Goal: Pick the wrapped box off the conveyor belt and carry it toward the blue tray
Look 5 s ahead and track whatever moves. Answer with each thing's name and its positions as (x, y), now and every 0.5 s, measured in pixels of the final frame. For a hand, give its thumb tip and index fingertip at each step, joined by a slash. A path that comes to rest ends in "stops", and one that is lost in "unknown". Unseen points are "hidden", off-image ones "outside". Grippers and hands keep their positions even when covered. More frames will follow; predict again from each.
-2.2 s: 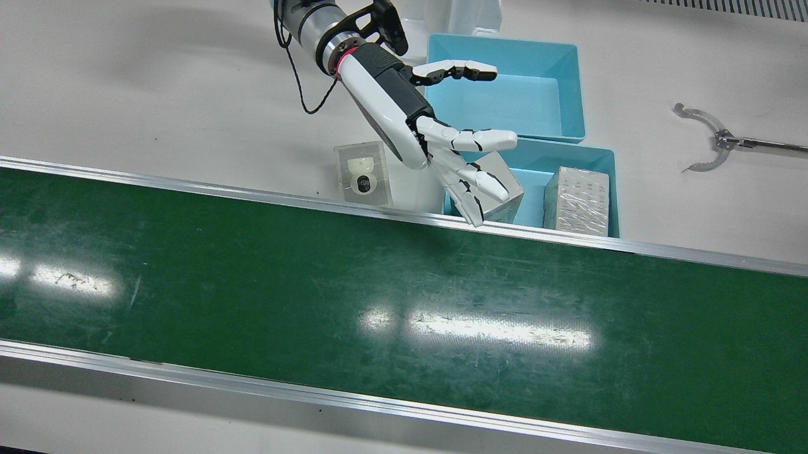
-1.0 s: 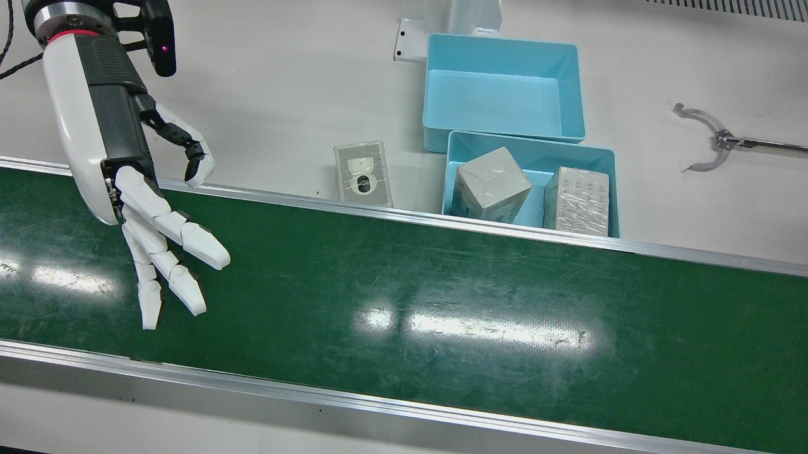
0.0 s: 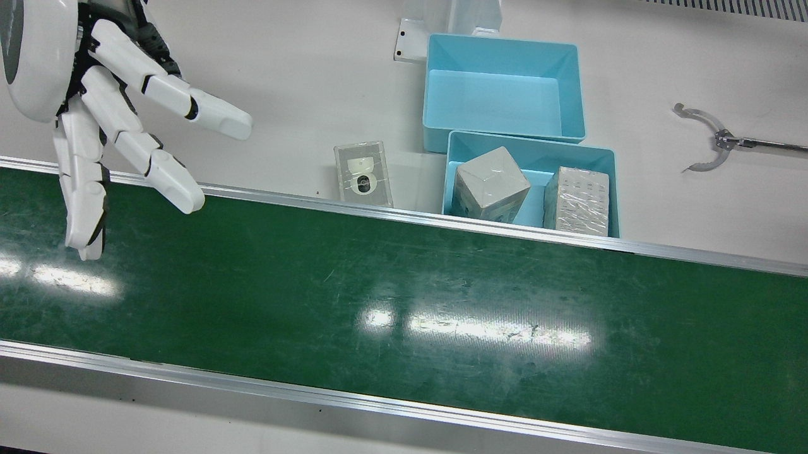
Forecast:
white plastic-wrapped box: hidden hidden hidden hidden (800, 367) (787, 360) (774, 354) (759, 349) (743, 346) (711, 341) (677, 335)
white five-fingered robot hand: (174, 76)/(249, 127) (277, 103)/(342, 154) outside outside outside outside (29, 97)/(0, 202) (44, 106)/(0, 210) (71, 121)/(0, 226) outside outside

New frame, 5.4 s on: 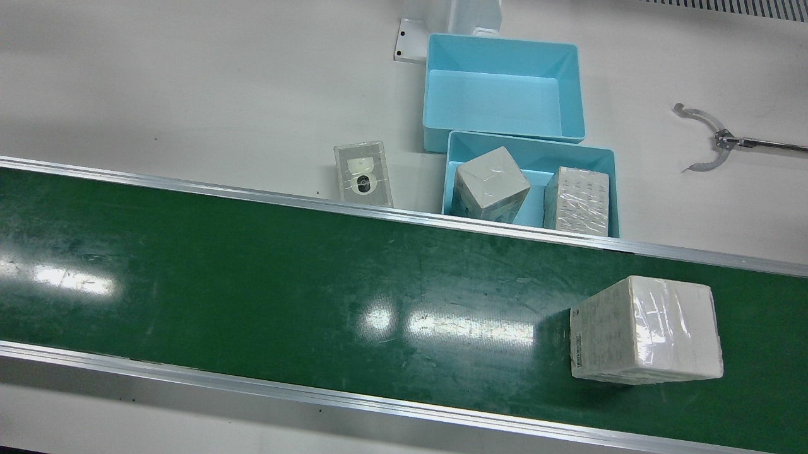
white plastic-wrapped box: (646, 330) (614, 325) (580, 321) (547, 316) (513, 312) (475, 306) (438, 301) (403, 296) (376, 292) (343, 287) (310, 283)
white five-fingered robot hand: outside outside outside outside (38, 135)/(0, 230) (44, 113)/(0, 211) (51, 91)/(0, 193) (57, 71)/(0, 176) (65, 72)/(8, 179) (114, 108)/(68, 218) (163, 143)/(127, 256)

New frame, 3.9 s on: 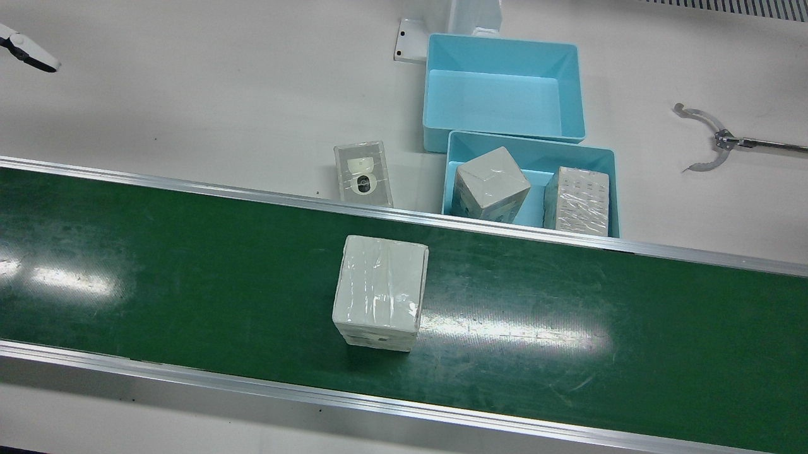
white plastic-wrapped box: (380, 293) (347, 288) (314, 283) (281, 279) (243, 274) (207, 269) (185, 266) (152, 262) (124, 257) (99, 253) (73, 249)
white five-fingered robot hand: (58, 67)/(0, 174) (107, 103)/(60, 212) (157, 139)/(119, 251) (206, 174)/(179, 289) (215, 187)/(185, 306) (221, 198)/(187, 323) (216, 204)/(172, 337) (114, 186)/(143, 265) (108, 148)/(91, 261) (139, 103)/(32, 283) outside

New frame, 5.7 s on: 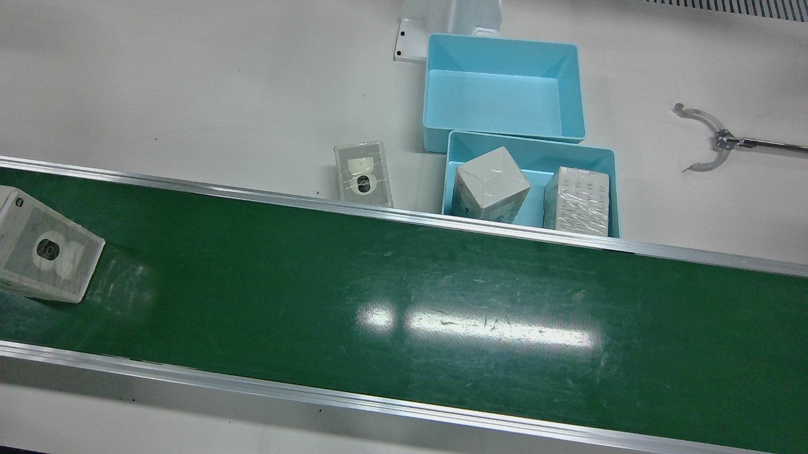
white plastic-wrapped box: (34, 245) (19, 244) (10, 243) hidden hidden hidden hidden hidden hidden hidden hidden

